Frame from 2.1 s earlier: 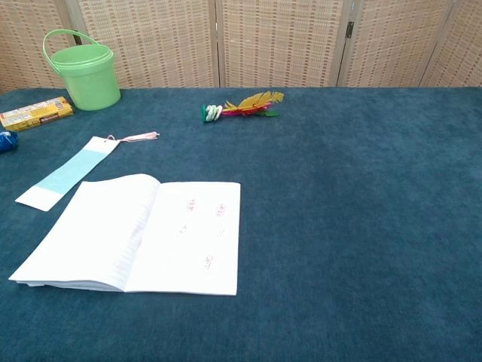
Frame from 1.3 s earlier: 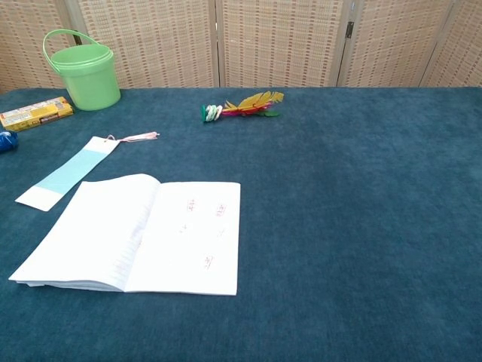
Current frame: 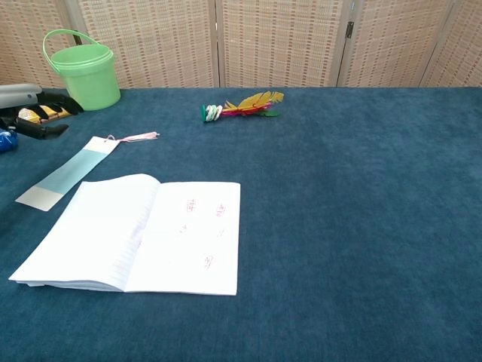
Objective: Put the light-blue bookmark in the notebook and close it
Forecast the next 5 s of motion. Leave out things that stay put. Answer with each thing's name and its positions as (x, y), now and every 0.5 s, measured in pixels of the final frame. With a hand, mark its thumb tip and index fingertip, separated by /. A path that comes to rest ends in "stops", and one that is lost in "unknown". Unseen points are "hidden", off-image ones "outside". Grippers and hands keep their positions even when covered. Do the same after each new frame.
light-blue bookmark with pink tassel: (73, 170) (73, 170) (73, 170) (73, 170) (76, 171) (90, 176) (93, 178) (93, 178) (93, 178) stops
left robot hand: (68, 127)/(78, 113) (61, 130)/(65, 136) (66, 136)/(65, 143) (78, 143)/(76, 147) (91, 150)/(89, 151) (113, 156)/(114, 157) (120, 157)/(134, 132) (87, 181)/(120, 132) (64, 207)/(105, 155) (58, 205)/(94, 157) (53, 203)/(86, 157)

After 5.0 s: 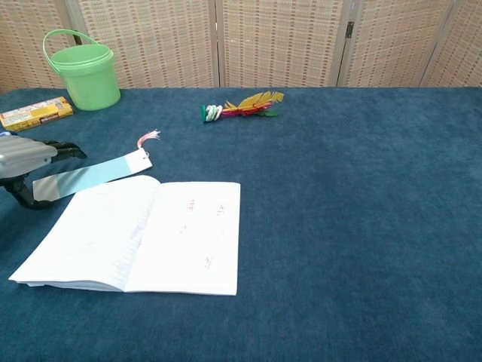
light-blue bookmark with pink tassel: (94, 174) (96, 171) (98, 169) (98, 169) (98, 169) (98, 169) (100, 168) (103, 162) (105, 153) (126, 145) (167, 171)
left robot hand: (53, 203)/(86, 157) (57, 191)/(87, 144) (70, 174)/(96, 126) (66, 186)/(93, 147) (56, 190)/(81, 156) (56, 190)/(79, 160) (60, 187)/(80, 159) (63, 180)/(82, 154) (65, 170)/(84, 145) (87, 157)/(106, 134) (117, 177)/(148, 152)

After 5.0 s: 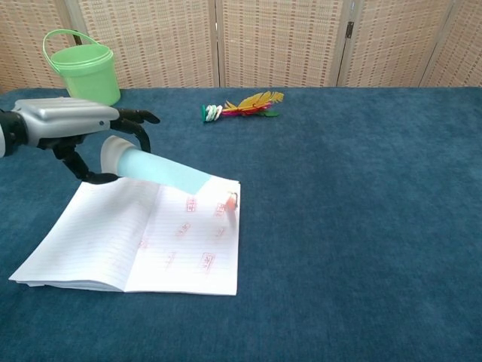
light-blue bookmark with pink tassel: (167, 171) (190, 229) (189, 272) (189, 250) (190, 227) (188, 216) (191, 220) (192, 221) (192, 221) (192, 221) (189, 223)
left robot hand: (117, 177)/(148, 152) (130, 218)/(173, 194) (128, 244)/(177, 225) (137, 225)/(178, 210) (142, 207)/(181, 193) (136, 199)/(185, 176) (146, 189)/(190, 176) (188, 197)/(213, 195) (209, 209)/(223, 211) (211, 223)/(221, 226) (200, 234)/(208, 237)

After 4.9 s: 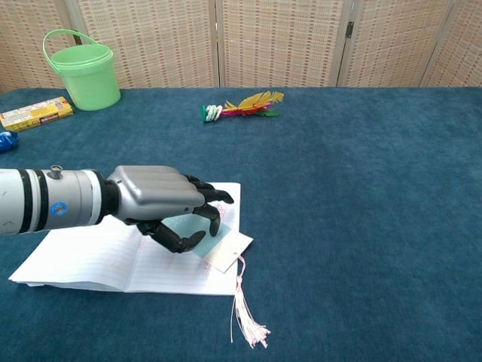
light-blue bookmark with pink tassel: (190, 222) (185, 225) (185, 225) (185, 225) (187, 224) (195, 219) (195, 219) (195, 219) (193, 219) (189, 219) (178, 219)
left robot hand: (205, 232)/(213, 235) (180, 242)/(190, 244) (150, 205)/(162, 209) (118, 211)/(133, 211) (131, 218)/(146, 219) (151, 203)/(164, 205) (184, 202)/(199, 203) (220, 227)/(235, 225) (225, 236)/(239, 233) (215, 241)/(227, 239) (194, 246)/(208, 245)

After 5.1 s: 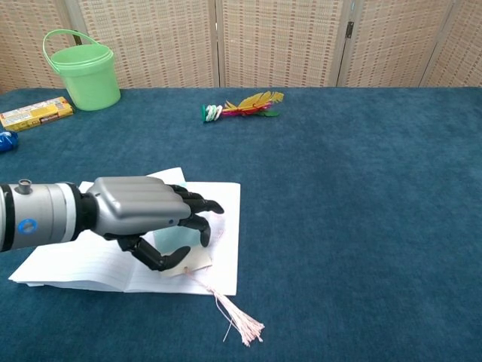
light-blue bookmark with pink tassel: (175, 219) (175, 219) (175, 219) (175, 219) (173, 219) (158, 213) (157, 214) stops
left robot hand: (189, 247)/(204, 246) (163, 235)/(179, 235) (183, 238)/(199, 238) (193, 246)/(207, 246) (189, 249)/(203, 249) (167, 247)/(183, 246) (157, 241)/(176, 241) (152, 209)/(166, 209) (155, 180)/(168, 180) (162, 160)/(171, 161) (165, 164)/(171, 166)

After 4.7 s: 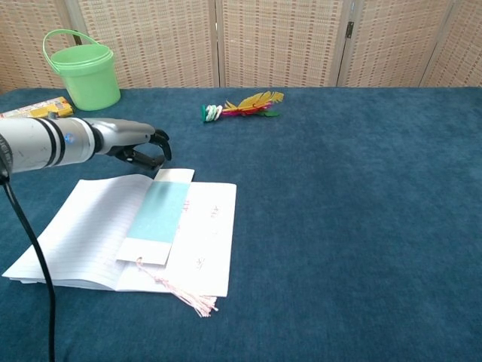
light-blue bookmark with pink tassel: (157, 214) (159, 220) (159, 224) (157, 228) stops
left robot hand: (163, 158)/(169, 160) (166, 167)/(172, 171) (164, 172)/(170, 177) (162, 175)/(167, 180) (161, 174)/(167, 179) (133, 165)/(152, 155) (79, 169)/(114, 133) (18, 207)/(70, 153) (1, 254)/(61, 193) (0, 282)/(64, 218) (24, 282)/(82, 217)

